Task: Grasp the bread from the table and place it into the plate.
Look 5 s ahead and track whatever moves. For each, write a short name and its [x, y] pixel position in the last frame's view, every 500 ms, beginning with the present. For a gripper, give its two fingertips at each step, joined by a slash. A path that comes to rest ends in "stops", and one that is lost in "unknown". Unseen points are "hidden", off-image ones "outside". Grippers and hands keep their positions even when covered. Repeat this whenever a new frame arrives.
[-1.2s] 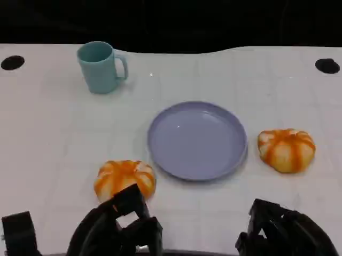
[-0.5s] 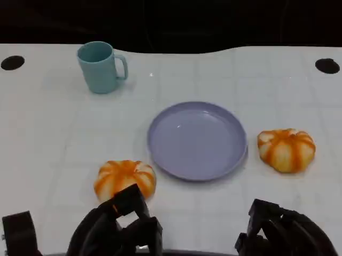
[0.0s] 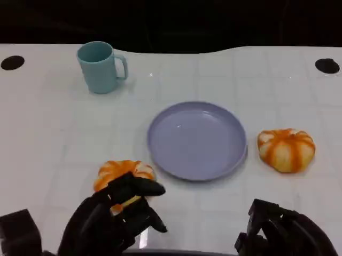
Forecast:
orange striped bread roll: [125, 186] [125, 186] [125, 186] [125, 183] [124, 181] [123, 178] [123, 174] [129, 155] [137, 132] [169, 123] [186, 131]
left robot hand: [166, 231]/[164, 190] [153, 220]/[158, 160] [137, 218]/[151, 148] [133, 212]/[146, 151] [132, 206]/[140, 157] [132, 200]/[136, 163] [133, 194]/[134, 162] [140, 176]/[141, 144] [148, 155]/[150, 122] [177, 144]/[180, 111] [191, 152]/[199, 121]
right robot hand: [243, 255]/[250, 238] [242, 255]/[249, 238] [240, 255]/[248, 237] [240, 255]/[247, 236] [240, 255]/[247, 236] [240, 255]/[247, 236] [240, 255]/[247, 237] [240, 255]/[247, 237] [240, 255]/[247, 238] [238, 255]/[245, 241] [236, 255]/[242, 242]

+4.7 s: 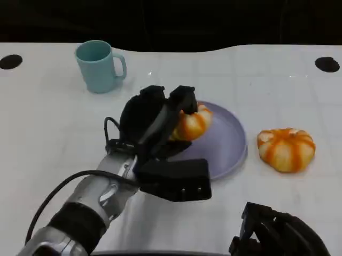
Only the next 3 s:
orange striped bread roll: [183, 122] [189, 138] [184, 149] stops
left robot hand: [191, 143]/[194, 111] [191, 157]/[203, 127] [187, 162]/[199, 108] [174, 159]/[200, 107] [172, 192]/[186, 146] [170, 225]/[172, 185] [168, 252]/[160, 217]

